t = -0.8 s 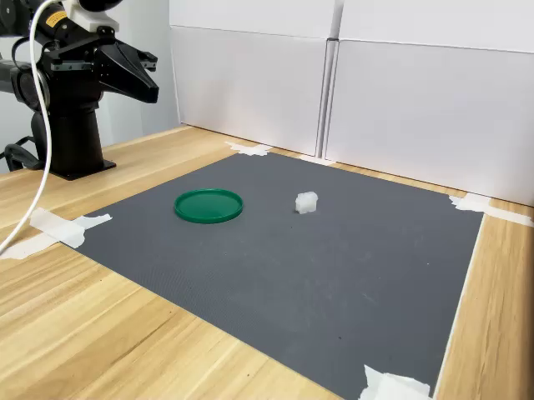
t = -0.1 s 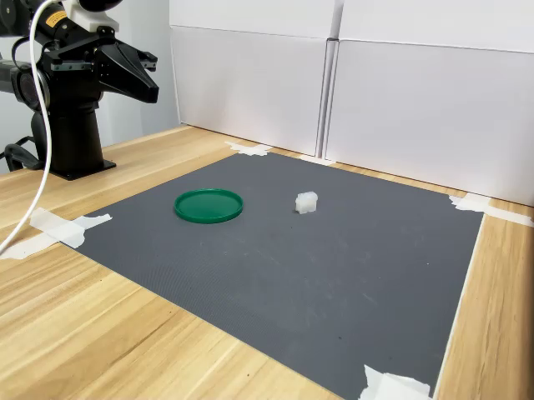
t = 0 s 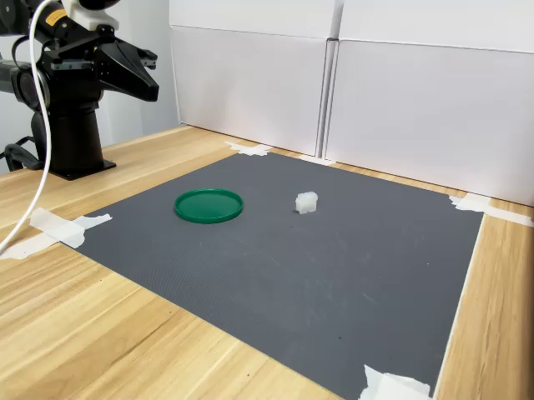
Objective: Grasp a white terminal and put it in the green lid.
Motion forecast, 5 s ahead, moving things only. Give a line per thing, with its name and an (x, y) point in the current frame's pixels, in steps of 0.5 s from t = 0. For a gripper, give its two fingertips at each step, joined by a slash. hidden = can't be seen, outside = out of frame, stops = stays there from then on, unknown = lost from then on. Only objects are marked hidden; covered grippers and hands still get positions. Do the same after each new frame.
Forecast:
gripper: (154, 97)/(154, 97) (168, 59)/(168, 59) (219, 46)/(219, 46) (255, 60)/(255, 60) (283, 71)/(283, 71) (301, 80)/(301, 80) (309, 91)/(309, 91) (320, 99)/(341, 99) (318, 94)/(350, 93) (312, 119)/(343, 126) (303, 155)/(333, 168)

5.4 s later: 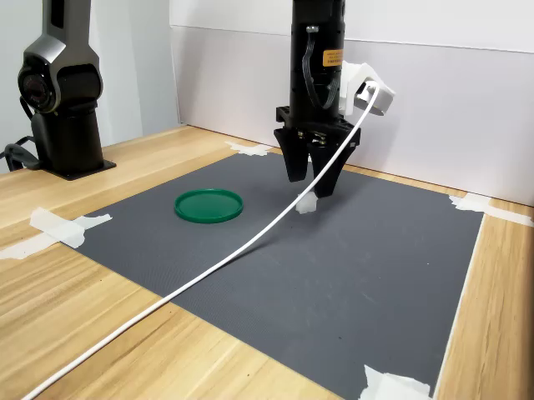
white terminal: (306, 202) (306, 202) (307, 199) (305, 153) (287, 105) (254, 137) (221, 170) (199, 192) (194, 200) stops
gripper: (296, 177)/(325, 194) (294, 190)/(320, 206) (302, 201)/(307, 205) (316, 153)/(320, 154) (263, 104)/(266, 104) (201, 148)/(203, 150) (202, 177)/(204, 179) (197, 180)/(207, 192) (227, 156)/(236, 160) (241, 90)/(241, 90) (193, 36)/(193, 36)

